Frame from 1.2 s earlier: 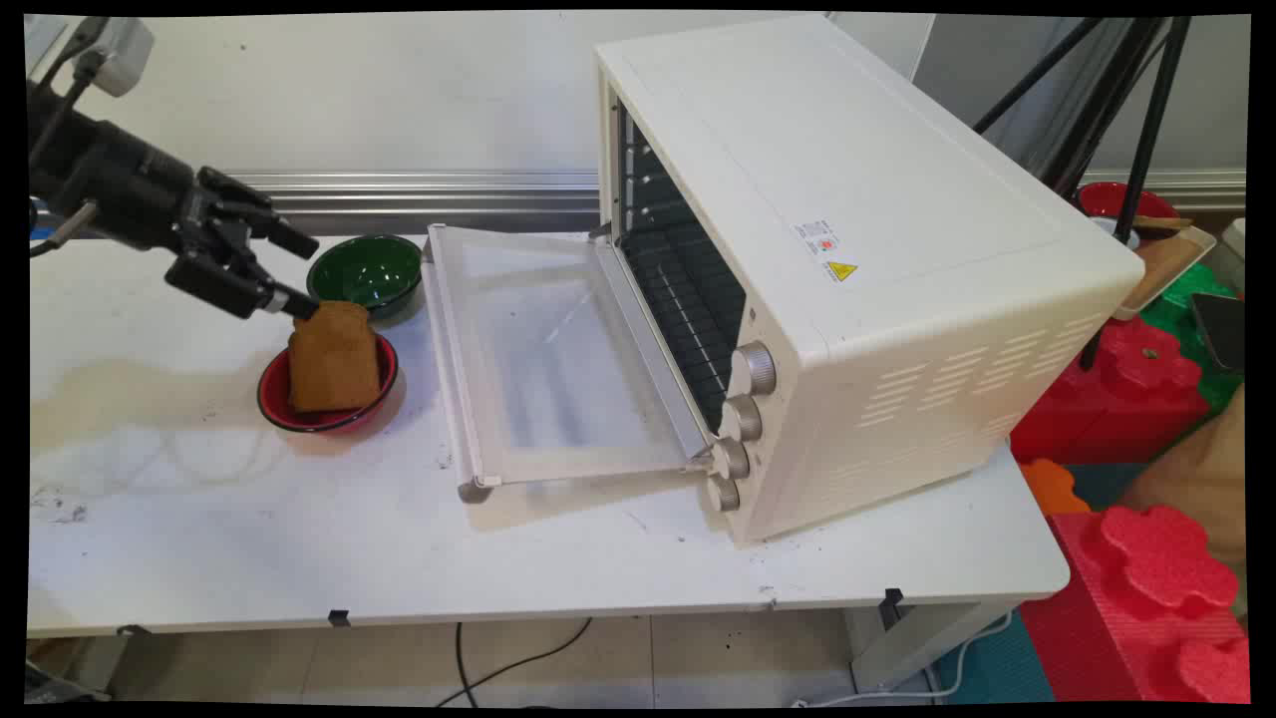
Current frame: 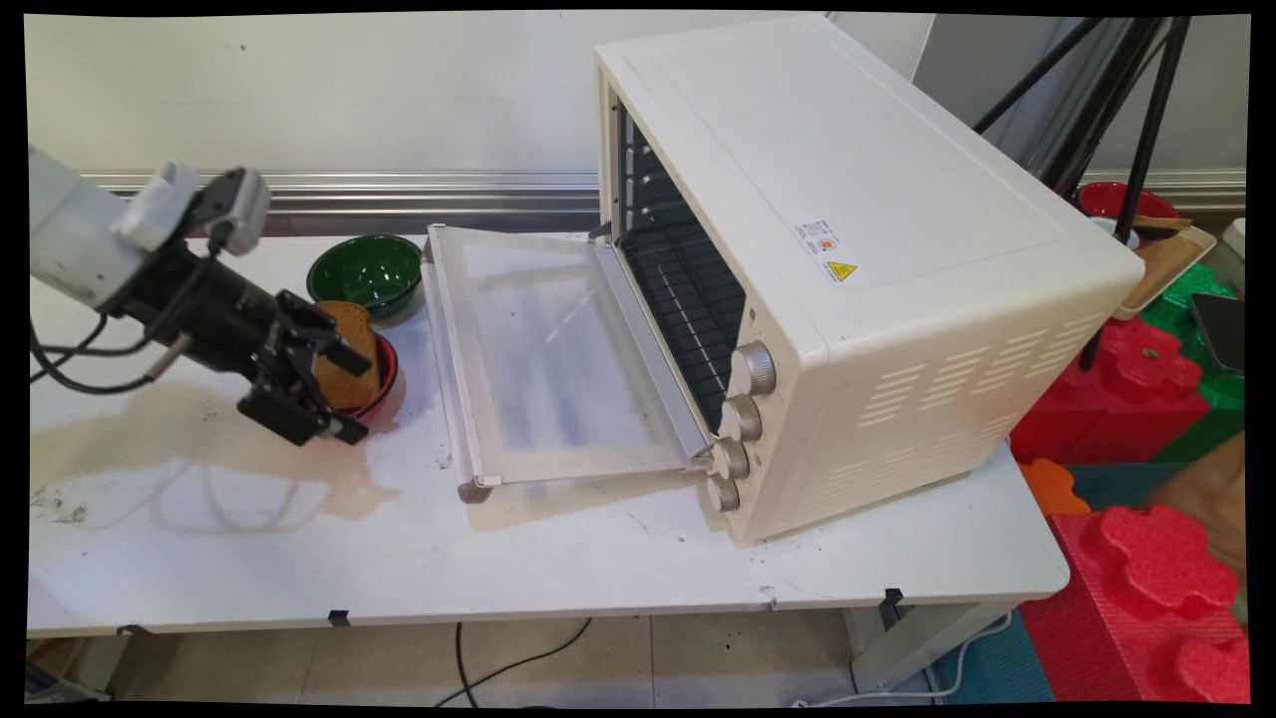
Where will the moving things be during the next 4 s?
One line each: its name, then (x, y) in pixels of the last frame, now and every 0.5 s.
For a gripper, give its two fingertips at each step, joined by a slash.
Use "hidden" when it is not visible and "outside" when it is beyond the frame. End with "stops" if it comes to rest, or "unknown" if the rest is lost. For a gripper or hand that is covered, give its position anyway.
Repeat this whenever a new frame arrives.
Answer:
glass oven door: (552, 355) (552, 355) (552, 355) (552, 355) (552, 355) (552, 355) (553, 346) (559, 327) (570, 309)
black robot gripper: (367, 367)/(361, 435) (389, 394)/(388, 462) (411, 417)/(414, 476) (430, 430)/(434, 467) (445, 435)/(443, 447) (448, 420)/(446, 430) (455, 390)/(453, 400) (473, 349)/(471, 358) (502, 303)/(500, 313)

